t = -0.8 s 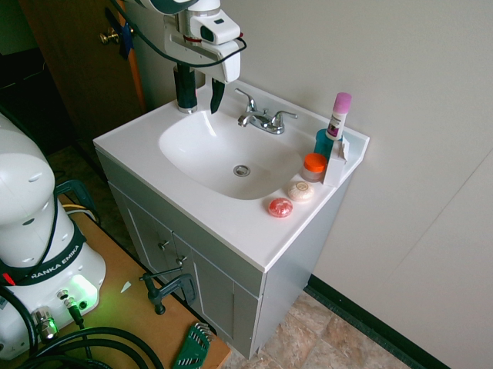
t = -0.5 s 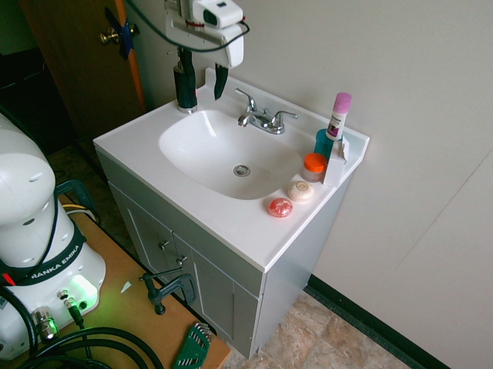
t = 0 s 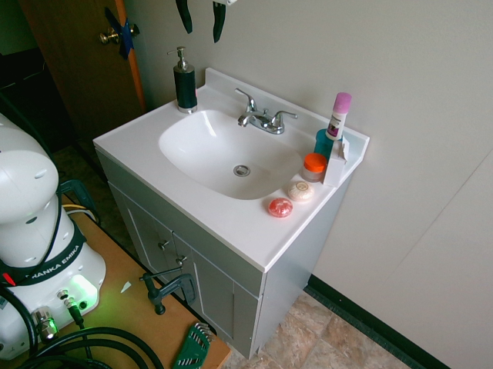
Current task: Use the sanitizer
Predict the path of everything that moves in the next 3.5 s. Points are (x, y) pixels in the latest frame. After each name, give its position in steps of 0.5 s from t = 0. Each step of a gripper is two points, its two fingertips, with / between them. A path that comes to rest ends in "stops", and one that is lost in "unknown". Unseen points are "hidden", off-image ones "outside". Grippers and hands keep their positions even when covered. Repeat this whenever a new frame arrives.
gripper: (158, 125)/(136, 119) (143, 119)/(125, 115) (132, 123)/(121, 120) (129, 126)/(129, 126) (129, 132)/(129, 132) (129, 136)/(129, 136) (142, 121)/(142, 121) (144, 154)/(143, 154)

